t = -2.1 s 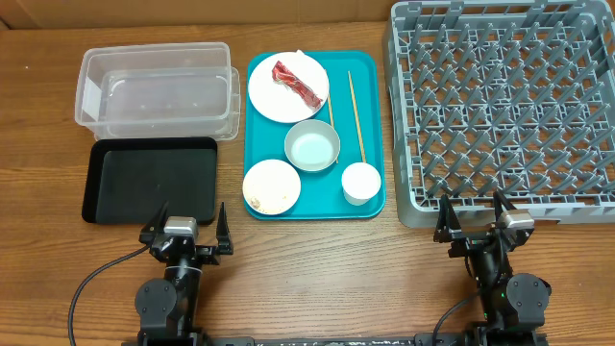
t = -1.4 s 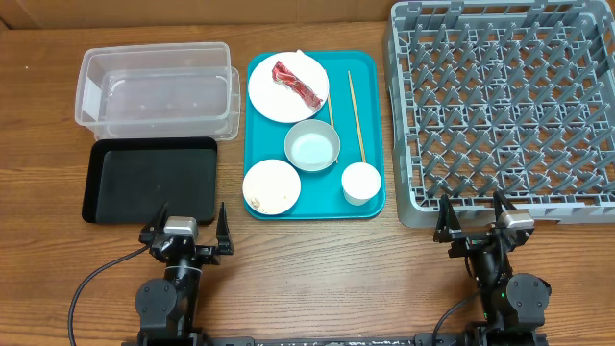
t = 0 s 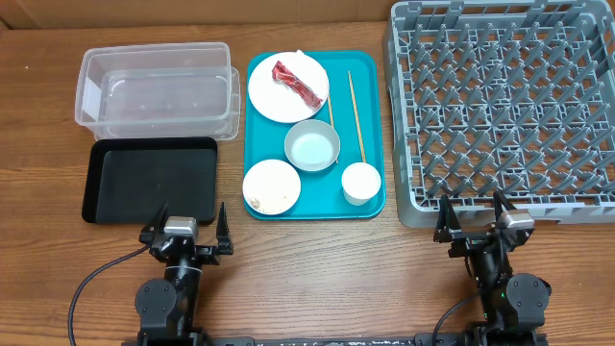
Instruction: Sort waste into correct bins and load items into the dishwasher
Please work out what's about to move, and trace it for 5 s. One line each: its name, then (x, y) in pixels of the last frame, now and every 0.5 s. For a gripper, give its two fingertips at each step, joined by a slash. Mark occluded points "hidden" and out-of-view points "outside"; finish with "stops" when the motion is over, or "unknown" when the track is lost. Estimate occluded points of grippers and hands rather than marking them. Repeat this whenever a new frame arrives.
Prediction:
robot's left gripper: (170, 203)/(222, 204) (170, 203)/(222, 204) (170, 203)/(222, 204) (170, 203)/(222, 204) (170, 203)/(222, 204) (170, 203)/(222, 204) (173, 199)/(225, 203) (170, 181)/(229, 198) (189, 110)/(244, 131) (233, 87)/(287, 112) (266, 77)/(314, 104)
robot's right gripper: (445, 197)/(495, 193) (441, 198)/(490, 193) (435, 200)/(484, 192) (435, 200)/(484, 192) (435, 200)/(484, 192) (435, 200)/(484, 192) (443, 197)/(493, 193) (448, 196)/(502, 184) (454, 201)/(509, 188) (453, 179)/(508, 168) (432, 175)/(481, 168)

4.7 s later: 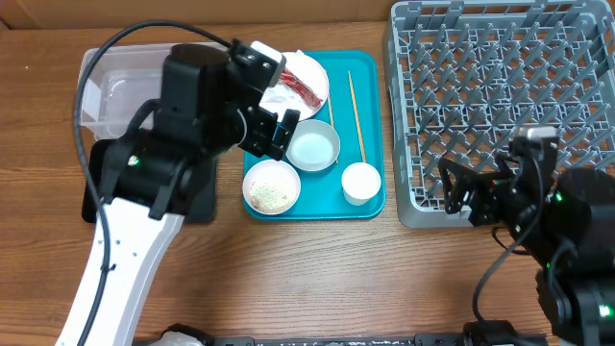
red wrapper: (296, 85) (296, 85) (296, 85) (296, 85) (297, 86) (294, 91) (274, 75) (226, 66) (176, 84) (190, 83) (198, 80)
white napkin: (287, 82) (287, 82) (287, 82) (287, 82) (287, 82) hidden hidden hidden (166, 91) (178, 100) (183, 101)
robot's left gripper: (243, 88)/(296, 115) (283, 58)/(333, 85) (292, 59)/(340, 61) (272, 67)/(314, 56) (274, 89)/(312, 79) (294, 89)/(294, 89) (291, 70)/(291, 70) (192, 38)/(192, 38) (170, 88)/(174, 81) (156, 98)/(186, 65) (162, 77)/(211, 58)
robot's right gripper: (445, 167)/(498, 158) (431, 179)/(480, 173) (430, 187)/(479, 182) (430, 202)/(478, 198) (430, 206)/(478, 203) (430, 207)/(478, 204) (430, 204)/(478, 200) (430, 203)/(478, 199) (430, 203)/(478, 200) (429, 203)/(476, 200) (422, 204)/(466, 199)

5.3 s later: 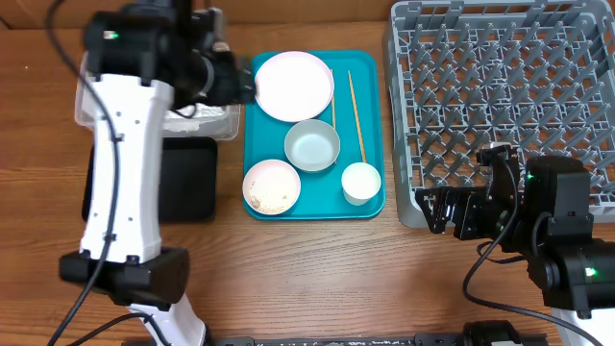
white cup: (360, 184) (360, 184) (360, 184) (360, 184) (360, 183) (360, 176) (358, 151) (365, 115) (376, 107) (380, 108) (399, 134)
robot's left gripper: (212, 99)/(262, 93) (304, 137)/(343, 147) (326, 156)/(353, 166) (338, 164)/(357, 175) (342, 164)/(357, 172) (343, 176)/(344, 176) (342, 144)/(342, 144) (355, 113)/(355, 113) (369, 112)/(369, 112) (374, 119)/(378, 109) (341, 98)/(348, 90)
robot's right gripper: (421, 201)/(465, 196) (421, 199)/(465, 194) (421, 198)/(465, 194) (416, 199)/(459, 198) (416, 199)/(459, 199) (416, 192)/(458, 193) (393, 149)/(425, 149) (377, 133)/(394, 121) (379, 125)/(391, 108) (381, 122)/(389, 111) (421, 139)/(437, 145)

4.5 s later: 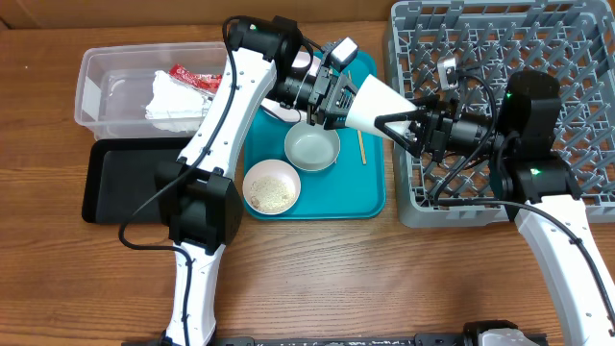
white cup: (380, 108) (399, 134) (418, 161) (437, 187) (433, 187) stops
pale pink bowl: (271, 186) (271, 186) (271, 186) (271, 186) (271, 186) (271, 186) (271, 186) (271, 186) (269, 185) (261, 175) (253, 165)
white rice: (271, 193) (271, 193) (271, 193) (271, 193) (271, 193) (271, 193) (271, 193) (271, 193) (269, 191) (261, 182) (252, 172)
robot's left gripper: (374, 119)/(378, 109) (341, 98)/(348, 90) (284, 71)/(307, 71) (275, 75)/(306, 80) (276, 86)/(305, 91) (308, 135)/(335, 141) (296, 170)/(304, 171) (292, 185)/(309, 187) (298, 194)/(298, 194) (295, 197)/(295, 197) (286, 168)/(287, 168)
robot's right gripper: (381, 122)/(389, 111) (421, 139)/(437, 145) (433, 171)/(460, 180) (427, 180)/(462, 189) (424, 152)/(474, 166) (432, 143)/(483, 155) (434, 142)/(486, 154) (434, 144)/(486, 156) stops

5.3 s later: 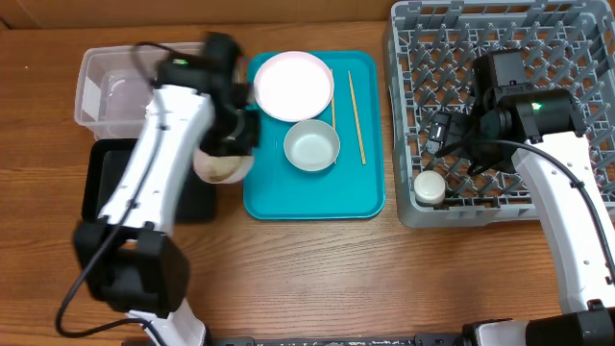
pale pink bowl: (223, 156) (196, 162) (189, 158) (183, 138) (177, 140) (171, 145) (177, 153) (182, 137) (235, 141) (263, 171) (271, 185)
white rice: (222, 162) (191, 174) (178, 187) (180, 183) stops
robot's left gripper: (248, 152)/(249, 152) (203, 156)/(203, 156) (181, 144)/(181, 144) (171, 127)/(171, 127) (171, 127)/(171, 127) (166, 133)/(166, 133) (166, 141)/(166, 141) (182, 130)/(182, 130) (254, 137)/(254, 137) (288, 180)/(288, 180) (284, 187)/(303, 191)

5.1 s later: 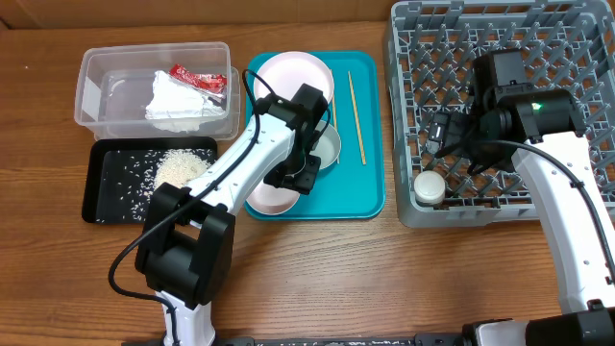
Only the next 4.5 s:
light grey bowl: (312, 145) (312, 145) (312, 145) (312, 145) (312, 145) (312, 145) (313, 145) (319, 136) (337, 100) hidden
robot's left gripper: (284, 186)/(303, 191) (289, 141)/(323, 149) (265, 123)/(303, 127) (258, 139)/(294, 141) (253, 135)/(285, 131) (214, 136)/(246, 125) (201, 112)/(235, 100) (181, 105)/(230, 91) stops
robot's right gripper: (433, 146)/(486, 155) (409, 128)/(456, 138) (396, 92)/(439, 103) (349, 115)/(388, 121) (337, 132)/(368, 137) (342, 133)/(361, 136) (336, 140)/(351, 143) (339, 148)/(339, 148) (395, 71)/(395, 71) (495, 8)/(495, 9)

